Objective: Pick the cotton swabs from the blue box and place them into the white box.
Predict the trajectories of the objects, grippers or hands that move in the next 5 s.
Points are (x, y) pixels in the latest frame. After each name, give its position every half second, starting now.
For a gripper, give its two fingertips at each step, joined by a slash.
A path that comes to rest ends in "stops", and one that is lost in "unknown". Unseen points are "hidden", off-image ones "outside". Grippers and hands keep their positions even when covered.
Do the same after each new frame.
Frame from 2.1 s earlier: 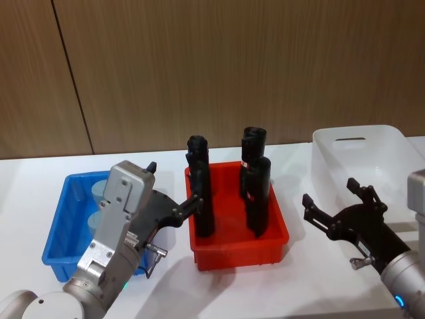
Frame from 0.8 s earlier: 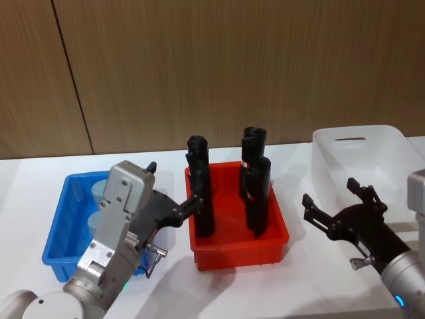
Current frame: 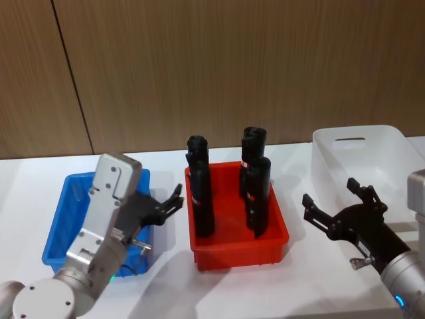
cotton swab jar with blue lid: hidden hidden hidden (104, 232) (104, 232) (104, 232) (104, 232) (105, 231) (107, 225) (117, 198) (141, 173)
robot's left gripper: (135, 174)/(178, 191) (112, 186)/(153, 200) (100, 199)/(141, 210) (84, 211)/(125, 215) (77, 216)/(117, 218) (78, 217)/(116, 220) (84, 216)/(121, 219) (93, 218)/(125, 221) (95, 215)/(119, 218) (98, 187)/(124, 193) (130, 154)/(156, 164)

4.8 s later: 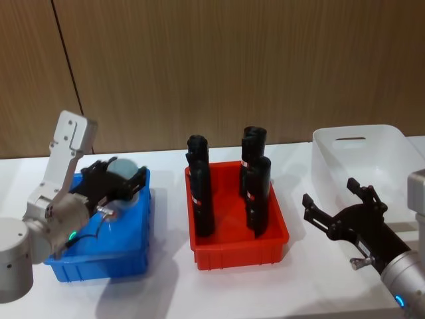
cotton swab jar with blue lid: (124, 183) (167, 158) (209, 146) (225, 145) (240, 143) (250, 142) stops
robot's left gripper: (115, 166)/(140, 175) (158, 139)/(182, 150) (204, 125)/(227, 138) (232, 122)/(253, 135) (243, 121)/(264, 134) (246, 121)/(268, 134) stops
robot's right gripper: (305, 196)/(348, 181) (305, 196)/(348, 181) (305, 196)/(348, 181) (305, 196)/(348, 181) (305, 196)/(348, 181) (291, 195)/(332, 176) (273, 183)/(311, 163) (261, 172)/(298, 151) (248, 169)/(283, 148) (239, 162)/(274, 141) (235, 154)/(265, 136)

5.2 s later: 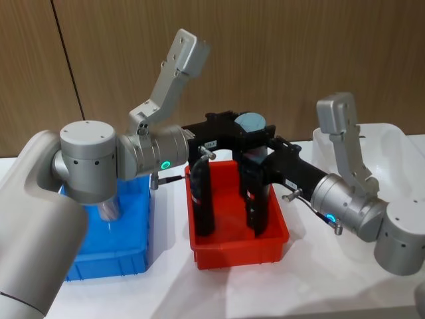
cotton swab jar with blue lid: (252, 142) (251, 138) (251, 146) (263, 150) (298, 147) (342, 141) (369, 151) (379, 191) stops
robot's left gripper: (248, 121)/(269, 133) (245, 119)/(272, 135) (242, 118)/(274, 137) (242, 118)/(274, 137) (242, 118)/(274, 137) (242, 118)/(274, 137) (242, 118)/(274, 137) (242, 118)/(274, 137) (242, 118)/(274, 137) (237, 121)/(269, 141) (212, 135)/(246, 156)
robot's right gripper: (234, 151)/(258, 136) (233, 146)/(255, 133) (232, 144)/(254, 131) (243, 147)/(265, 135) (281, 143)/(304, 134) (327, 132)/(352, 126) (352, 138)/(379, 133) (355, 141)/(393, 134) (359, 139)/(396, 133) (357, 141)/(395, 135) (347, 153)/(385, 145)

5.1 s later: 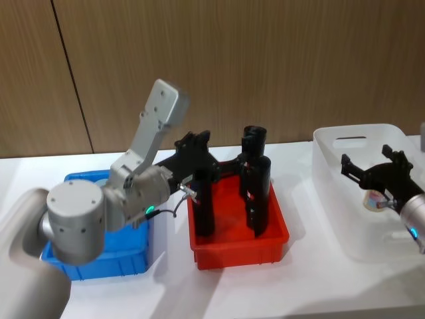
robot's left gripper: (207, 138)/(242, 159) (183, 152)/(221, 173) (161, 165)/(203, 186) (153, 170)/(196, 189) stops
robot's right gripper: (344, 156)/(383, 147) (330, 171)/(370, 160) (314, 187)/(356, 173) (305, 197)/(348, 181) (305, 196)/(348, 181) (305, 196)/(348, 181) (298, 188)/(339, 171) (285, 174)/(319, 157) (271, 164)/(301, 147) (258, 163)/(284, 145) (250, 167)/(273, 149)

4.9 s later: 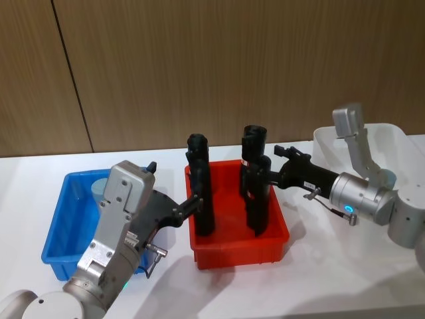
black garbage bag roll: (258, 197) (258, 197) (258, 197) (255, 192) (272, 169) (292, 142) (313, 115) (350, 114) (374, 126) (380, 135) (375, 137)
robot's right gripper: (251, 166)/(275, 148) (247, 170)/(269, 152) (246, 171)/(263, 156) (246, 166)/(257, 157) (253, 134)/(263, 126) (273, 99)/(285, 92) (303, 79)/(317, 73) (343, 79)/(358, 74) (367, 91)/(382, 87) (372, 100)/(387, 97) (369, 102)/(384, 99)

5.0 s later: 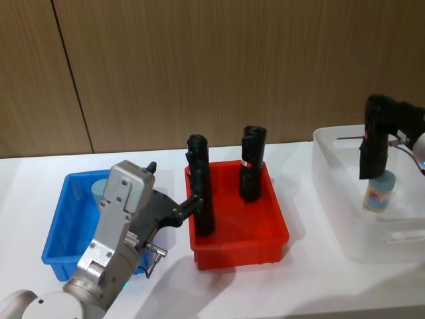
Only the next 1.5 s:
black garbage bag roll: (375, 137) (361, 146) (345, 177) (349, 174)
robot's right gripper: (369, 102)/(384, 99) (357, 103)/(373, 100) (342, 105)/(375, 98) (338, 105)/(376, 97)

